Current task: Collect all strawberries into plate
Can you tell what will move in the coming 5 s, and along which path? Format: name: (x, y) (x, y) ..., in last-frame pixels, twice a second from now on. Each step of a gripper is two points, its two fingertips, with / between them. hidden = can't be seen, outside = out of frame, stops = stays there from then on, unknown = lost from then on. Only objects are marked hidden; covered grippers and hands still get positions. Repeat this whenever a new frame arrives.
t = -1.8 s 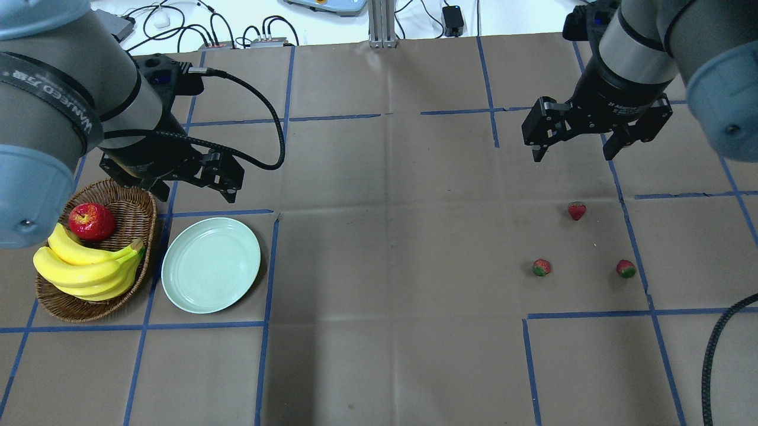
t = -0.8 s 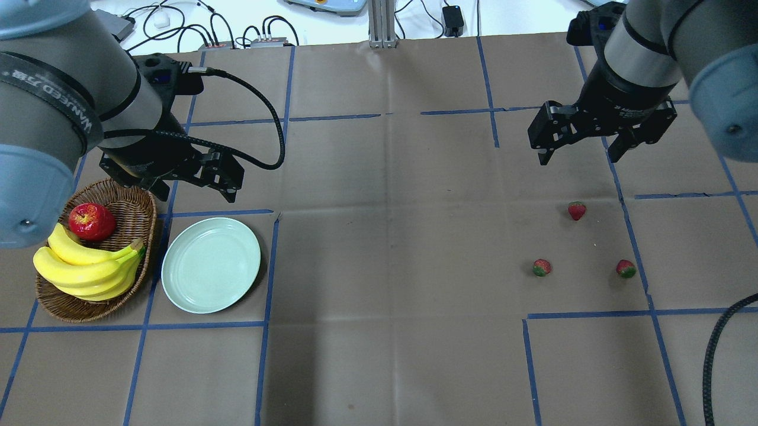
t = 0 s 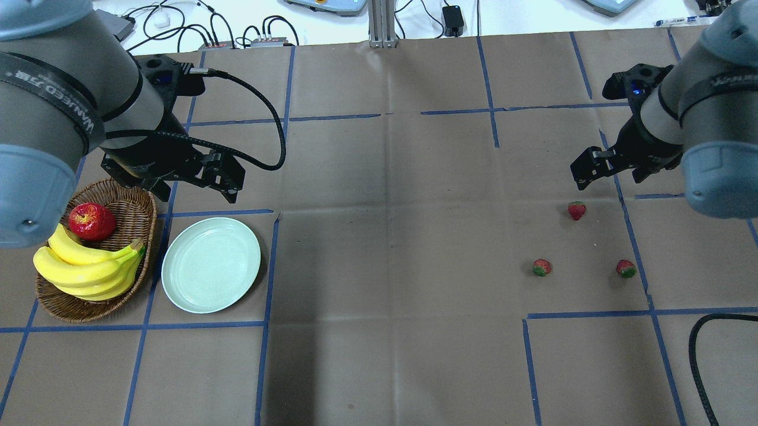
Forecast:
red strawberry: (577, 211) (577, 211) (577, 211) (577, 211) hidden hidden (478, 193) (433, 211) (389, 230) (377, 238) (375, 238)
robot's left gripper: (172, 197)/(233, 198) (172, 198)/(233, 199) (173, 199)/(234, 199) (180, 206)/(240, 207) (183, 209)/(242, 209) (183, 209)/(242, 209) (183, 209)/(242, 209) (183, 209)/(242, 209) (183, 209)/(243, 209) (182, 208)/(241, 209) (194, 211)/(251, 209)
robot's right gripper: (581, 184)/(633, 179) (561, 200)/(605, 195) (557, 208)/(599, 204) (561, 219)/(598, 215) (572, 215)/(586, 214) (577, 200)/(590, 199) (507, 194)/(520, 194) (404, 223)/(417, 224) (380, 240)/(392, 241) (372, 227)/(407, 231) (416, 203)/(467, 209)

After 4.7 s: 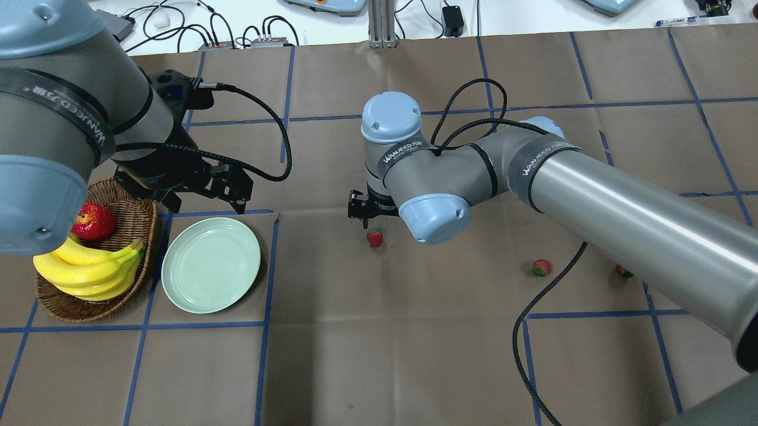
red strawberry: (374, 238) (376, 238) (377, 238) (377, 238) (377, 238) (377, 238) (376, 237) (371, 233) (301, 240) (238, 246) hidden
red strawberry with green top: (541, 267) (541, 267) (541, 267) (541, 267) (541, 267) (541, 267) (541, 267) (541, 267) (544, 261) (540, 253) (466, 224)
robot's left gripper: (185, 209)/(243, 209) (215, 208)/(268, 205) (292, 198)/(338, 195) (338, 216)/(380, 214) (351, 231)/(392, 225) (353, 238)/(393, 229) (361, 240)/(389, 234) (365, 234)/(380, 231) (286, 227)/(302, 226) (214, 253)/(229, 255) (198, 257)/(223, 260)
robot's right gripper: (378, 218)/(423, 223) (466, 199)/(522, 203) (525, 227)/(581, 229) (524, 254)/(573, 254) (527, 255)/(573, 258) (522, 259)/(566, 262) (522, 267)/(564, 270) (529, 268)/(554, 270) (534, 264)/(551, 265) (535, 243)/(552, 244) (471, 216)/(489, 218)

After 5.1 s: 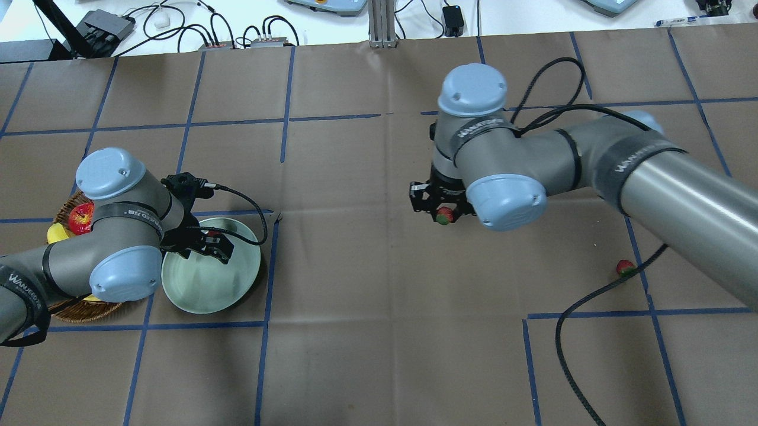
red strawberry with green top: (444, 215) (395, 231) (382, 247) (347, 260) (339, 264) (339, 264) (339, 264) (326, 258) (305, 247) (284, 237) (267, 237)
robot's left gripper: (193, 256)/(225, 260) (181, 244)/(222, 249) (179, 235)/(221, 239) (212, 221)/(256, 221) (280, 232)/(324, 223) (309, 250)/(351, 244) (313, 262)/(353, 256) (320, 264)/(351, 259) (327, 259)/(341, 257) (264, 232)/(278, 232) (207, 250)/(221, 251)
robot's right gripper: (441, 217)/(458, 219) (383, 236)/(399, 237) (377, 238)/(398, 240) (378, 215)/(423, 219) (470, 197)/(521, 197) (561, 217)/(613, 215) (614, 238)/(665, 235) (621, 246)/(670, 245) (606, 257)/(651, 256) (607, 271)/(651, 269) (614, 277)/(643, 275)

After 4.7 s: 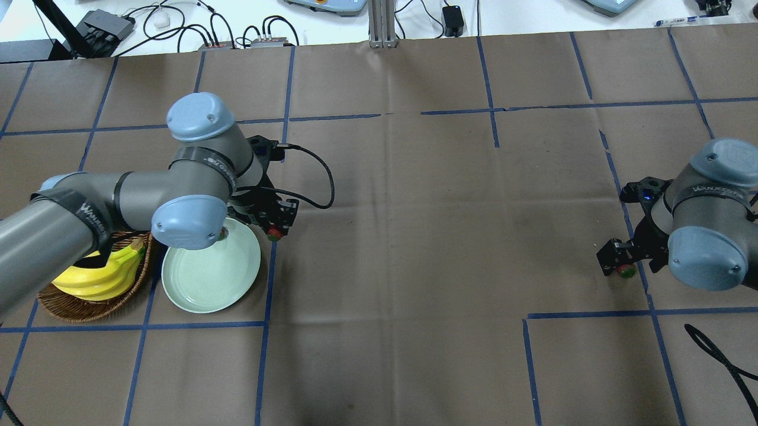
red strawberry with green top: (275, 232) (261, 242) (246, 253) stops
red strawberry with green top: (625, 269) hidden hidden hidden (478, 218) (401, 243) (387, 253) stops
robot's left gripper: (232, 238)/(246, 239) (199, 258)/(213, 258) (185, 256)/(219, 258) (177, 248)/(218, 250) (177, 230)/(219, 233) (194, 215)/(237, 220) (207, 214)/(250, 219) (213, 214)/(256, 220) (241, 220)/(285, 225) (304, 236)/(349, 237) (354, 246)/(397, 245)
robot's right gripper: (608, 276)/(650, 274) (621, 275)/(637, 275) (631, 248)/(647, 247) (586, 210)/(603, 209) (459, 226)/(474, 227) (389, 250)/(404, 252) (376, 252)/(405, 256) (375, 229)/(419, 235) (438, 198)/(488, 202) (520, 189)/(579, 190) (545, 182)/(607, 180)

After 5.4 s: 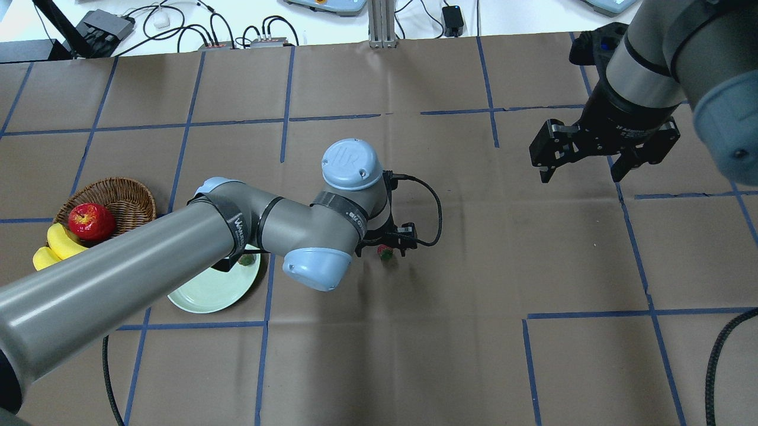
red strawberry with green top: (386, 251) (386, 251) (384, 251) hidden hidden hidden (197, 286) (186, 282) stops
robot's left gripper: (361, 252)/(402, 251) (369, 255)/(396, 255) (375, 251)/(390, 250) (312, 221)/(327, 223) (212, 243)/(227, 246) (189, 273)/(203, 276) (178, 270)/(210, 276) (165, 238)/(210, 244) (194, 186)/(248, 191) (236, 164)/(293, 176) (225, 150)/(281, 163)
robot's right gripper: (545, 177)/(610, 177) (542, 179)/(608, 178) (544, 175)/(611, 173) (544, 173)/(611, 171) (543, 173)/(610, 171) (540, 169)/(607, 167) (539, 165)/(605, 163) stops

